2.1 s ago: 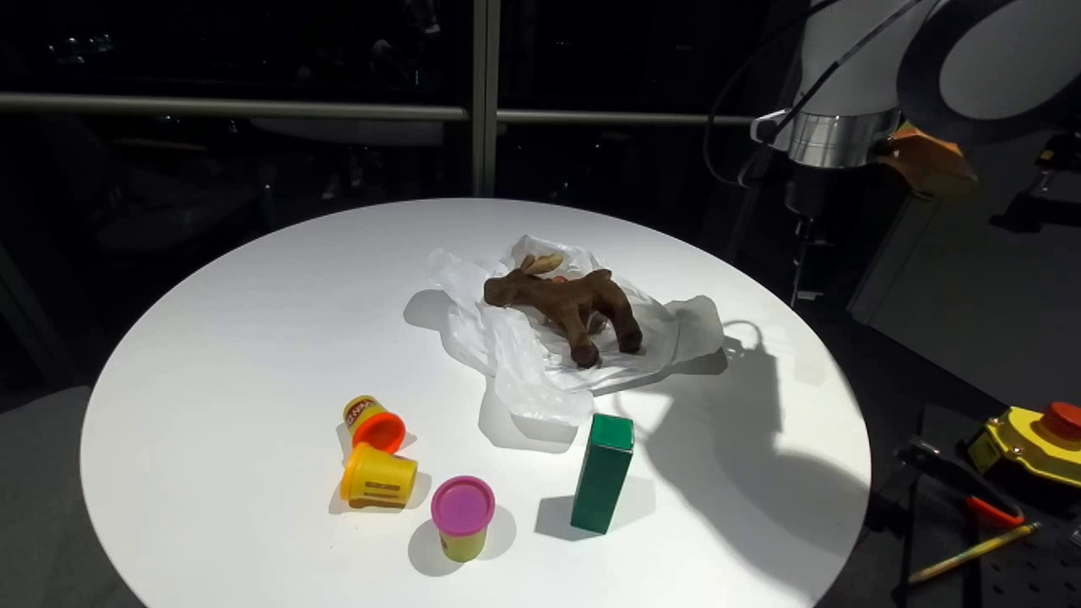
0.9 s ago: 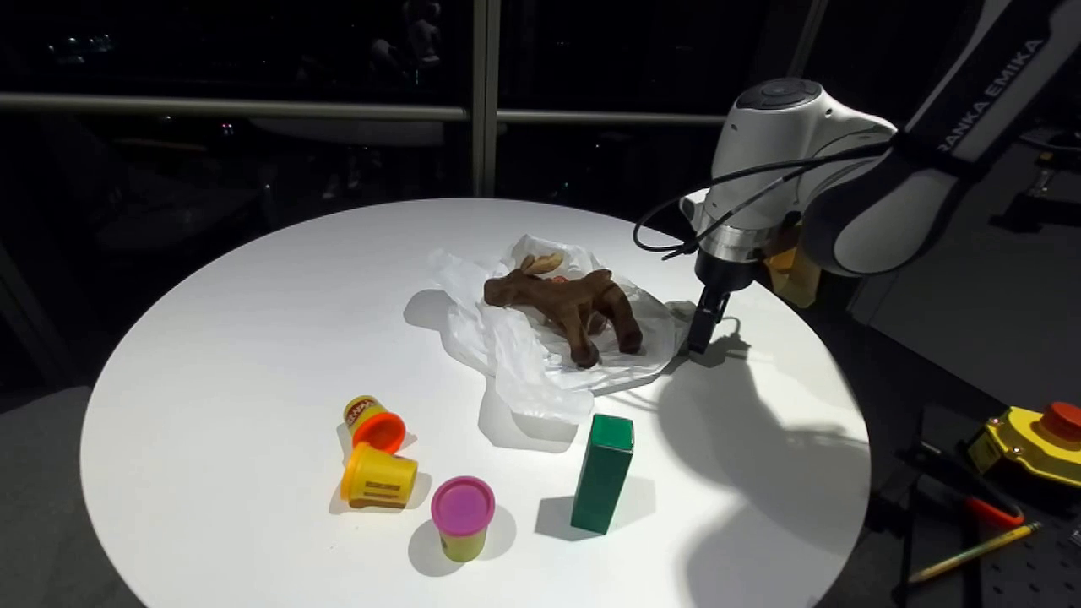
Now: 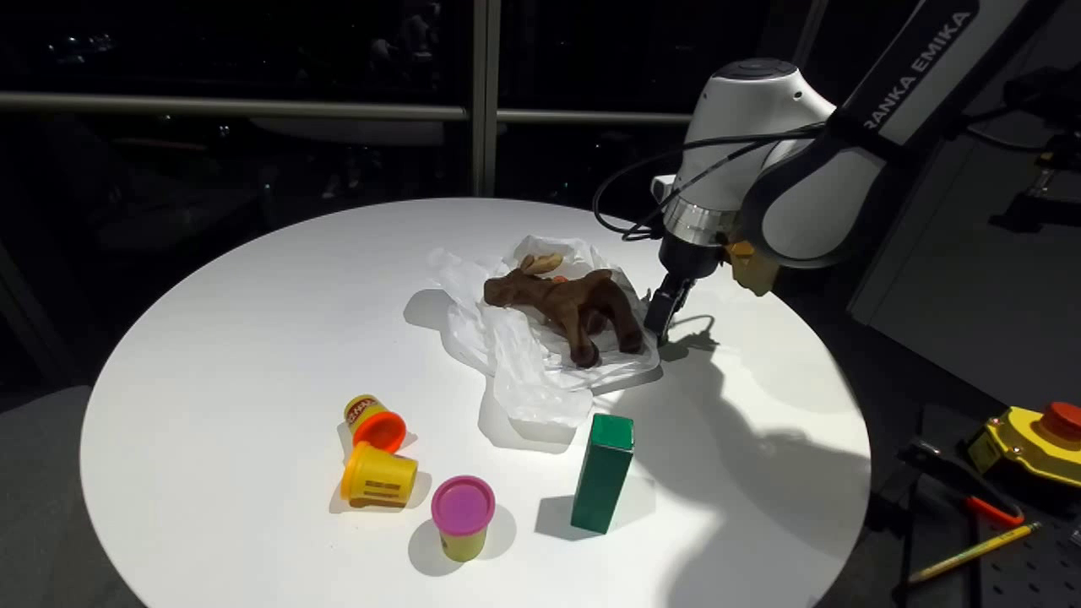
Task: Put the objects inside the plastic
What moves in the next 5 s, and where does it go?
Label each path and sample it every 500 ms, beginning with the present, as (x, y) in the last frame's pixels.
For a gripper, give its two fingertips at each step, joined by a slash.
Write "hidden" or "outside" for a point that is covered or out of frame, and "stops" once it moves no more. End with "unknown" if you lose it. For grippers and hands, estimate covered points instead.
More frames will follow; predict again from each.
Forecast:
green-lidded Play-Doh tub: (659, 324) (659, 324) (660, 322) (683, 305) (721, 277) (686, 246) (620, 262) (577, 242) (574, 262) (565, 271) (566, 270)
gripper: (675, 306)/(655, 341) (665, 299)/(644, 333) (656, 312)/(645, 330) (674, 313)/(664, 328) (732, 282)/(721, 297) (684, 235)/(673, 250) (618, 253)/(605, 267) (573, 231)/(561, 246) (571, 251)/(560, 267) (564, 248)/(549, 270) (583, 209)/(554, 242)

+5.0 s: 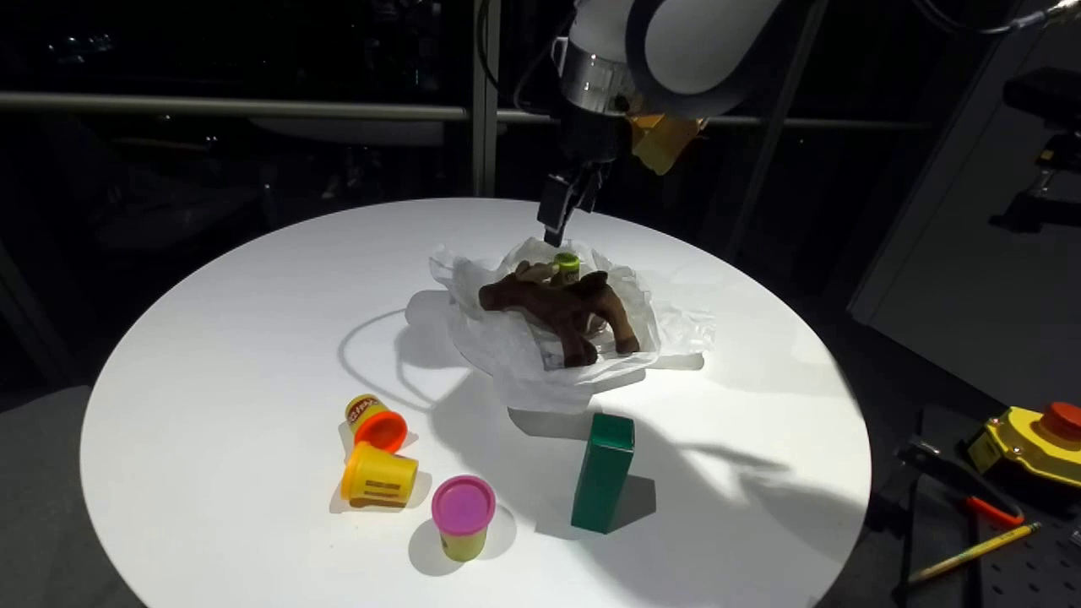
orange-lidded Play-Doh tub: (375, 426) (375, 426) (375, 426) (375, 426) (375, 426) (375, 426) (375, 426) (375, 426) (375, 426) (380, 423) (390, 405)
gripper: (583, 209)/(554, 242) (625, 207)/(596, 240) (637, 206)/(610, 239) (615, 208)/(584, 249) (526, 230)/(472, 280) (432, 310)/(362, 344) (402, 325)/(323, 343) (416, 371)/(337, 401) (414, 406)/(336, 448) (411, 421)/(363, 449) (416, 412)/(376, 437)

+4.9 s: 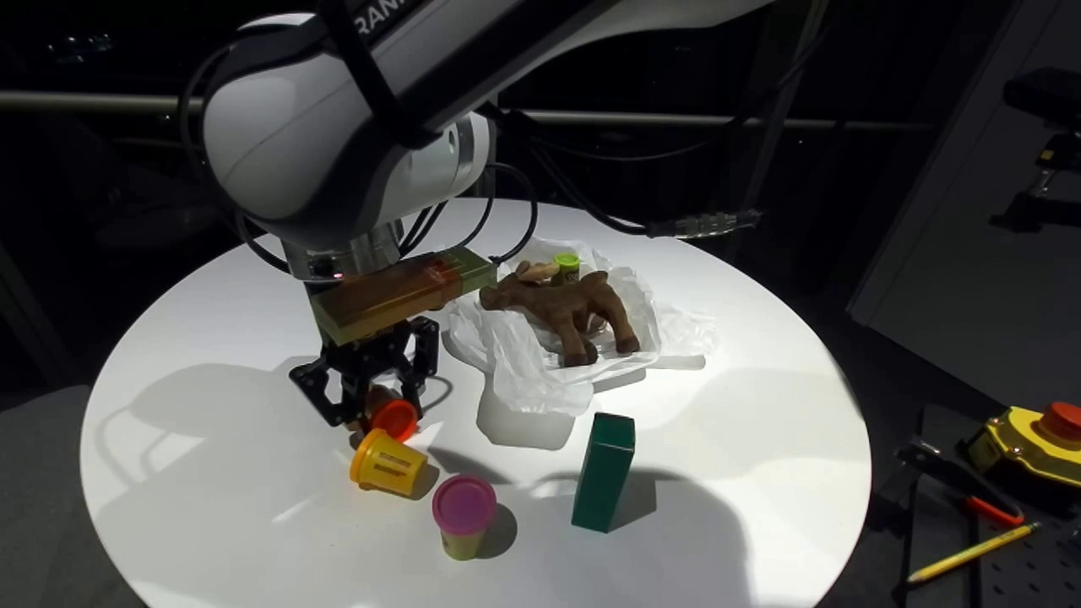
orange-lidded Play-Doh tub: (389, 414) (397, 349) (440, 317) (525, 321) (551, 317) (541, 322) stops
yellow-lidded Play-Doh tub: (387, 464) (393, 457) (389, 460) (396, 452) (394, 456) (400, 446) (399, 447) (398, 449) (396, 452) (394, 454) (397, 464)
gripper: (415, 416)/(374, 441) (423, 353)/(384, 375) (463, 317)/(425, 339) (547, 322)/(513, 342) (568, 315)/(538, 334) (580, 302)/(531, 333) (563, 268)/(506, 298) (490, 274)/(421, 305) (420, 351)/(356, 405) (384, 407)/(334, 480) (401, 426)/(358, 500)

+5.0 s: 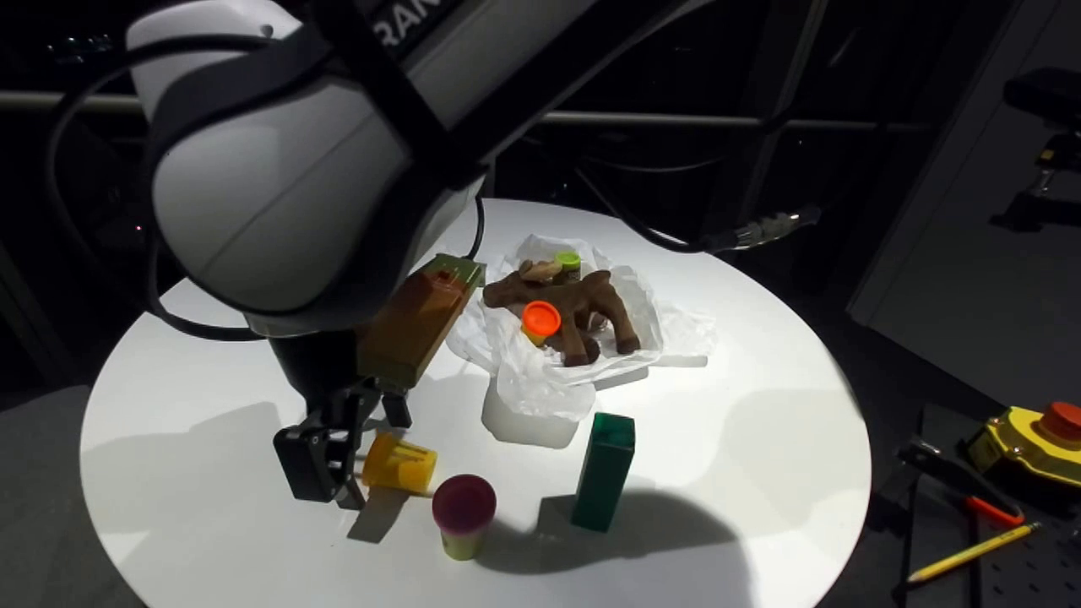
yellow-lidded Play-Doh tub: (397, 464) (401, 460) (409, 439) (447, 354) (485, 268) (546, 270) (569, 279) (568, 283) (558, 288) (531, 315) (503, 412)
gripper: (401, 426)/(358, 500) (425, 420)/(386, 492) (419, 422)/(395, 462) (446, 346)/(418, 376) (493, 250)/(464, 272) (566, 262)/(539, 282) (588, 270)/(560, 289) (599, 259)/(549, 292) (598, 258)/(547, 291) (549, 210)/(492, 243) (491, 198)/(428, 238)

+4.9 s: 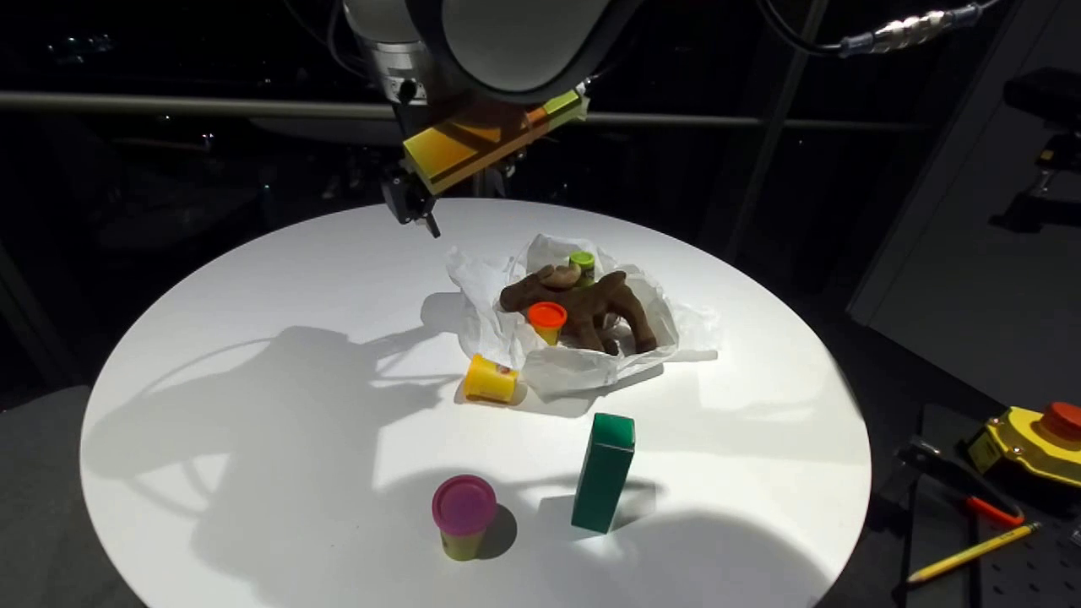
yellow-lidded Play-Doh tub: (492, 380) (536, 500) (548, 513) (557, 518) stops
gripper: (500, 190)/(437, 228) (461, 238)/(404, 282) (451, 301)/(403, 347) (455, 356)/(410, 404) (446, 420)/(400, 495) (468, 432)/(422, 520) (493, 417)/(445, 504) (483, 427)/(433, 505) (488, 452)/(441, 532) (504, 488)/(462, 578) (505, 494)/(487, 539)

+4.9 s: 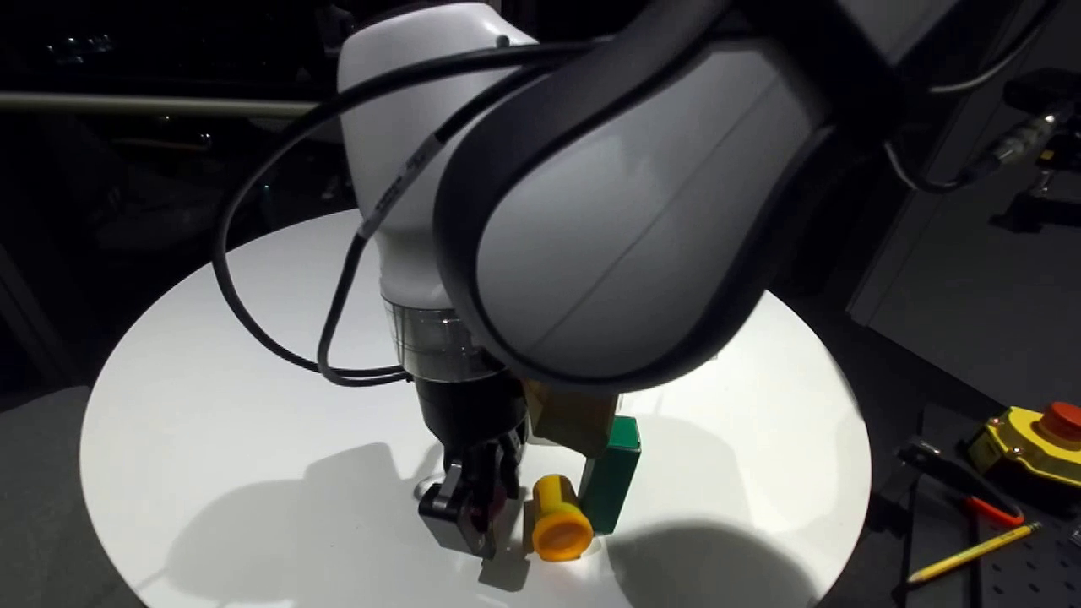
pink-lidded Play-Doh tub: (473, 515) (451, 485) (479, 470) (469, 461) (474, 461) (477, 461) (466, 459) (467, 476) (468, 486) stops
gripper: (507, 494)/(484, 550) (496, 492)/(489, 511) (497, 383)/(494, 387) (500, 341)/(487, 353) (499, 367)/(434, 402) (477, 400)/(388, 413) (470, 414)/(379, 420) (496, 444)/(401, 455) (537, 436)/(448, 442) (524, 467)/(427, 472) (518, 497)/(418, 505)

